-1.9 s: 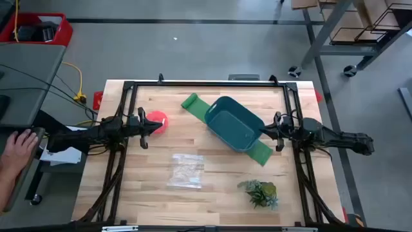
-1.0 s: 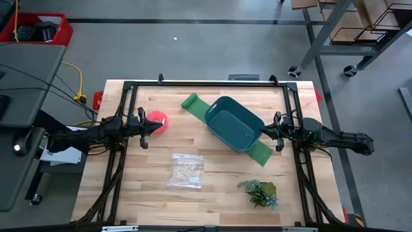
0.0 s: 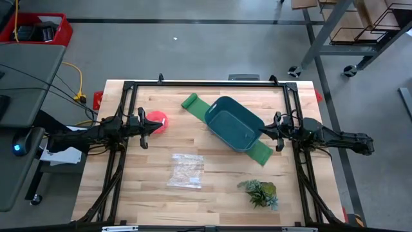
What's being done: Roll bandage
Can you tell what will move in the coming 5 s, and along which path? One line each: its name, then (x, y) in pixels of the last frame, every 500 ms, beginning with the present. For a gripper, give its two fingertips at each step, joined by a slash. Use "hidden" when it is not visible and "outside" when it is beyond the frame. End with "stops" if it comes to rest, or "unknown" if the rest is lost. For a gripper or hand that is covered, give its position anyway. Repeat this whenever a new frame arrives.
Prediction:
robot's left gripper: (163, 125)/(163, 125) (163, 125)/(163, 125) (163, 125)/(163, 125) (163, 125)/(163, 125) (158, 109)/(158, 109) (187, 99)/(187, 99) (202, 80)/(202, 81) (194, 94)/(194, 94) (196, 96)/(196, 96) (198, 92)/(200, 94) (195, 96)/(198, 99)
robot's right gripper: (258, 129)/(258, 129) (258, 129)/(258, 129) (258, 129)/(258, 129) (258, 129)/(258, 129) (258, 129)/(258, 129) (258, 128)/(258, 128) (275, 99)/(275, 99) (251, 103)/(251, 103) (246, 128)/(246, 128) (264, 138)/(274, 138) (252, 136)/(260, 140)

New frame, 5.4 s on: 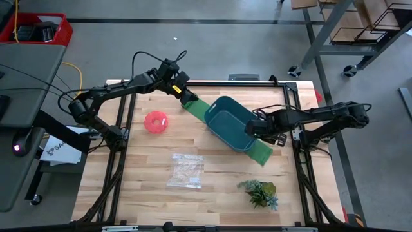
teal plastic basket: (234, 124) (233, 127) (241, 120) (256, 105) (257, 106) (258, 106) (258, 106) (258, 106) (258, 106) (258, 108) (258, 111)
robot's left gripper: (195, 96)/(198, 99) (195, 96)/(197, 99) (197, 94)/(198, 97) (197, 92)/(199, 95) (196, 92)/(199, 95) (194, 88)/(197, 91) (192, 101)/(192, 102) (195, 109)/(195, 109) (197, 105)/(197, 105) stops
robot's right gripper: (254, 136)/(263, 139) (254, 139)/(256, 139) (272, 117)/(272, 117) (283, 109)/(283, 109) (282, 110)/(284, 111) (282, 101)/(290, 105) (264, 107)/(265, 107) (258, 153)/(258, 153) (263, 153)/(263, 153) (265, 157)/(265, 157) (264, 160)/(264, 160)

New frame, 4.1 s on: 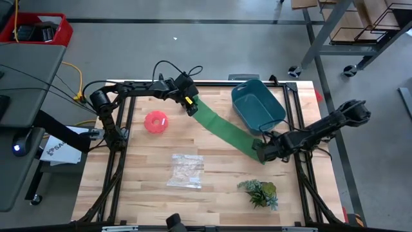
green bandage: (227, 130) (226, 130) (226, 131) (226, 131) (226, 131) (226, 131) (226, 131) (228, 134) (231, 138) (232, 140) (237, 142)
robot's left gripper: (197, 104)/(197, 104) (196, 104)/(196, 104) (196, 104)/(196, 104) (196, 104)/(196, 104) (196, 104)/(196, 104) (196, 104)/(196, 104) (196, 104)/(196, 104) (196, 103)/(196, 103) (194, 100)/(194, 100) (196, 107)/(196, 107) (203, 114)/(203, 114)
robot's right gripper: (263, 153)/(263, 153) (266, 159)/(266, 159) (261, 158)/(261, 158) (245, 147)/(245, 147) (256, 132)/(256, 132) (258, 151)/(258, 151) (259, 158)/(259, 158) (264, 170)/(264, 170) stops

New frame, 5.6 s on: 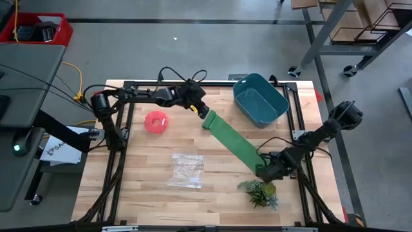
robot's left gripper: (208, 108)/(208, 108) (206, 109)/(206, 109) (208, 110)/(208, 110) (217, 107)/(219, 111) (221, 110)/(221, 110) (210, 114)/(210, 114) (196, 118)/(196, 118) (191, 116)/(191, 116) (194, 114)/(194, 114) (197, 110)/(197, 110) (197, 117)/(197, 117)
robot's right gripper: (271, 179)/(271, 179) (273, 182)/(273, 182) (262, 164)/(262, 164) (259, 160)/(259, 160) (253, 158)/(253, 158) (251, 157)/(251, 157) (250, 157)/(250, 157) (249, 154)/(249, 154) (267, 175)/(267, 175) (272, 176)/(272, 176) (274, 168)/(274, 168)

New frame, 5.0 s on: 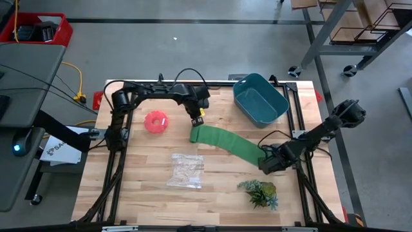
robot's left gripper: (197, 117)/(197, 117) (191, 122)/(191, 122) (185, 116)/(185, 116) (198, 115)/(198, 115) (198, 127)/(198, 127) (196, 128)/(196, 128) (199, 129)/(199, 129) (199, 131)/(199, 131) (196, 131)/(196, 131) stops
robot's right gripper: (274, 168)/(274, 168) (279, 162)/(279, 162) (281, 159)/(281, 159) (271, 158)/(271, 158) (271, 159)/(271, 159) (271, 159)/(271, 159) (270, 160)/(270, 160) (269, 160)/(269, 160) (273, 162)/(273, 162) (281, 165)/(281, 165) (269, 157)/(269, 157)

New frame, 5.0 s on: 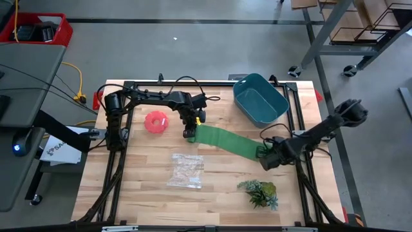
robot's left gripper: (194, 131)/(194, 131) (194, 131)/(194, 131) (196, 133)/(196, 133) (192, 131)/(192, 131) (191, 123)/(191, 123) (180, 129)/(180, 129) (186, 135)/(186, 135) (196, 138)/(196, 138) (213, 129)/(213, 129) (195, 128)/(195, 128) (201, 133)/(201, 133)
robot's right gripper: (269, 157)/(269, 157) (273, 162)/(273, 162) (275, 162)/(275, 162) (275, 162)/(275, 162) (274, 159)/(274, 159) (269, 157)/(269, 157) (270, 148)/(270, 148) (276, 140)/(276, 140) (270, 144)/(270, 144) (254, 153)/(254, 153) (236, 144)/(236, 144)

